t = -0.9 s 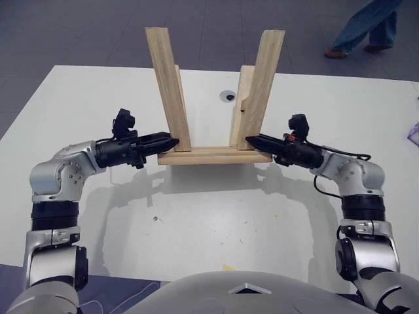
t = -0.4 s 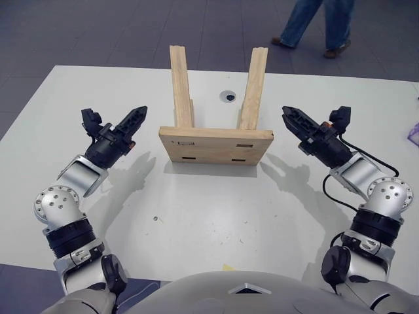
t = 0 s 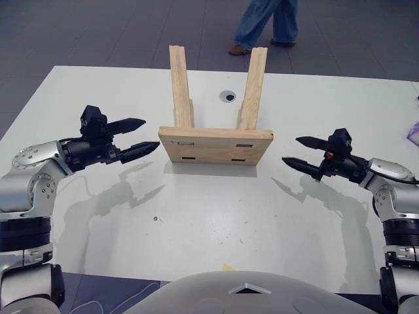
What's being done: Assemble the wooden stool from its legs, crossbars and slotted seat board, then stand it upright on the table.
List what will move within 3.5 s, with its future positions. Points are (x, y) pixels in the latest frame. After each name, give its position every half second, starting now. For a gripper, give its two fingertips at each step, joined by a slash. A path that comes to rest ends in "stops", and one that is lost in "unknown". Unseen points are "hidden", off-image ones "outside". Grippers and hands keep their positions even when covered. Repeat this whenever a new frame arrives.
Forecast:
wooden stool: (216, 122) (216, 122) (219, 108) (223, 95) (226, 81) (214, 78) (204, 76) (204, 76)
left gripper: (160, 143)/(146, 121) (187, 165)/(179, 140) (183, 132)/(177, 120) (179, 99)/(175, 100) (174, 67)/(172, 80) (134, 53)/(109, 63) (110, 39)/(63, 48) (141, 31)/(86, 38)
right gripper: (282, 158)/(295, 139) (247, 164)/(255, 139) (260, 132)/(266, 120) (273, 100)/(277, 100) (286, 68)/(287, 80) (291, 87)/(313, 99) (296, 103)/(335, 113) (303, 105)/(342, 114)

